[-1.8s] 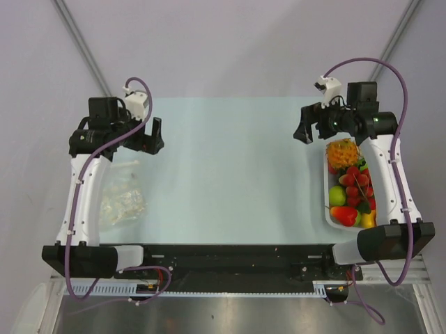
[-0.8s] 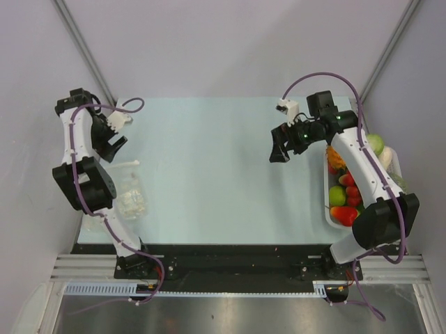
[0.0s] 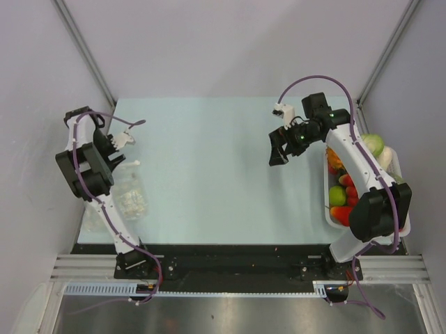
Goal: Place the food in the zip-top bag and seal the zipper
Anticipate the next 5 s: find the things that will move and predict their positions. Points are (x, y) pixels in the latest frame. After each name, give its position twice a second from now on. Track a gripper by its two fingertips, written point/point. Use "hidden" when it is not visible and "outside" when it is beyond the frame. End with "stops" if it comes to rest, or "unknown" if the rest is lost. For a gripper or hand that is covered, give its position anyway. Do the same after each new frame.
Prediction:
clear zip-top bag: (116, 198) (116, 198) (153, 153) (194, 175) (209, 174) (215, 172) (222, 162) (225, 158) (222, 159) (220, 167) (222, 176)
robot's left gripper: (101, 163)/(109, 177) (112, 180)/(112, 180) (144, 135)/(144, 135) (197, 174)/(197, 174) (210, 173)/(210, 173) (212, 172)/(212, 172) (206, 149)/(203, 165) (204, 146)/(217, 155) (207, 145)/(219, 147) (199, 154)/(199, 154) (213, 163)/(213, 163)
robot's right gripper: (270, 164)/(285, 153) (273, 167)/(287, 156) (276, 137)/(290, 130) (246, 135)/(258, 128) (221, 154)/(233, 149) (220, 168)/(220, 168) (245, 162)/(245, 162) (229, 153)/(229, 153) (224, 154)/(224, 154) (239, 158)/(240, 158) (245, 168)/(253, 166)

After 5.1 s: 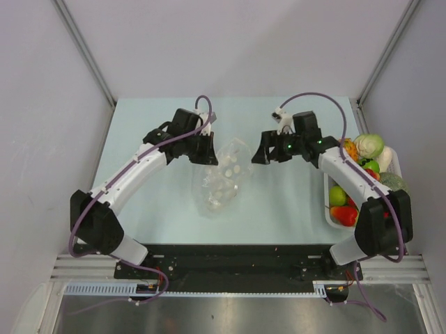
clear zip-top bag: (223, 178) (224, 179) (223, 182) (223, 182) (223, 182) (223, 182) (223, 182) (232, 177) (233, 175) (235, 171) (237, 170)
red lychee bunch: (358, 188) (358, 188) (358, 188) (358, 190) (357, 192) (356, 182) (332, 150) (269, 138) (236, 141) (231, 152) (235, 162)
robot's left gripper: (217, 163)/(217, 163) (223, 162)/(223, 162) (224, 166)/(224, 166) (225, 168)/(225, 168) (226, 166)/(226, 166) (225, 166)/(225, 166) (226, 167)/(226, 167) (235, 161)/(235, 161) (232, 159)/(232, 159) (229, 157)/(229, 157) (221, 154)/(221, 154)
robot's right gripper: (252, 160)/(267, 157) (317, 139)/(339, 133) (346, 185)/(371, 177) (348, 193)/(371, 182) (360, 190)/(360, 190) (364, 176)/(364, 176) (347, 139)/(347, 139) (284, 127)/(284, 127) (243, 145)/(243, 145) (237, 147)/(237, 147) (246, 164)/(246, 164)

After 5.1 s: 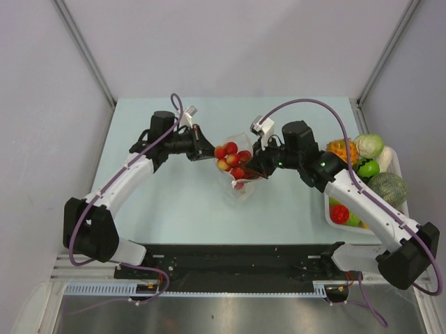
clear zip-top bag: (237, 170) (239, 175) (234, 171) (231, 172) (229, 172) (226, 175) stops
red lychee bunch: (236, 164) (238, 169) (235, 155) (231, 176) (228, 185) (224, 190) (222, 194) stops
robot's left gripper: (221, 154)/(221, 154) (219, 158)/(219, 158) (223, 162)/(223, 162) (216, 160)/(216, 160) (216, 162)/(216, 162) (208, 161)/(208, 161) (212, 164)/(212, 164) (215, 164)/(215, 164) stops
robot's right gripper: (246, 164)/(246, 164) (246, 170)/(246, 170) (235, 153)/(235, 153) (223, 167)/(240, 161) (240, 156)/(255, 149) (244, 164)/(244, 164) (243, 163)/(249, 158) (324, 139)/(347, 131) (342, 161)/(367, 157) (332, 152)/(356, 145) (331, 154)/(354, 147)

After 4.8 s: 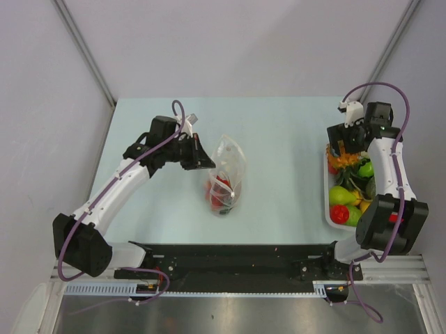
toy pineapple: (344, 162) (344, 163) (344, 164) (344, 162) (335, 151) (306, 122) (251, 133) (231, 157) (228, 163) (226, 166) (224, 176)
robot's right gripper: (331, 152)/(355, 145) (331, 153)/(353, 147) (333, 156)/(354, 149) (335, 154)/(357, 149) (339, 142)/(363, 137) (309, 112)/(329, 105) (242, 125)/(255, 113) (229, 154)/(243, 144) (227, 151)/(243, 145) (226, 165)/(242, 154) (236, 170)/(249, 162)

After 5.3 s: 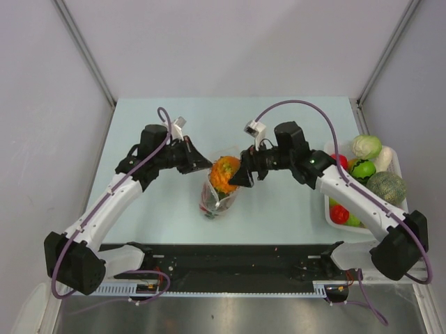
clear zip-top bag: (221, 184) (221, 187) (223, 183) (223, 182) (223, 181) (226, 176) (232, 178) stops
red lychee bunch: (215, 200) (211, 203) (216, 201) (214, 202) (215, 202) (223, 199) (228, 200) stops
toy pineapple: (223, 182) (220, 188) (222, 179) (222, 179) (221, 178) (225, 174) (231, 176) stops
robot's left gripper: (212, 164)/(212, 164) (212, 166)/(212, 166) (211, 164)/(211, 164) (211, 163)/(211, 163) (208, 166)/(208, 166) (214, 165)/(214, 165) (220, 167)/(220, 167) (221, 169)/(221, 169) (220, 172)/(220, 172) stops
robot's right gripper: (229, 182)/(240, 171) (226, 189)/(237, 183) (226, 172)/(240, 163) (243, 172)/(255, 165) (242, 172)/(242, 172) (244, 159)/(244, 159) (271, 157)/(284, 145) (366, 136)/(392, 130) (326, 190)/(342, 173) (329, 212)/(349, 200) (329, 219)/(346, 211)

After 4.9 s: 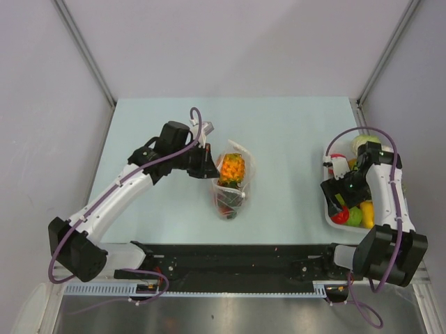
red tomato: (339, 214) (338, 209) (321, 186) (255, 182) (236, 188) (236, 197) stops
white produce basket: (367, 188) (367, 188) (367, 188) (367, 188) (367, 188) (367, 188) (366, 186) (364, 180) (362, 177) stops
robot's right gripper: (330, 215)/(348, 207) (333, 217)/(345, 211) (316, 180)/(327, 171) (245, 176)/(249, 163) (241, 193)/(246, 174) (315, 166)/(332, 154) (342, 171)/(356, 161) (332, 171)/(346, 159) (332, 168)/(346, 154) (332, 171)/(344, 153) (330, 187)/(338, 170)

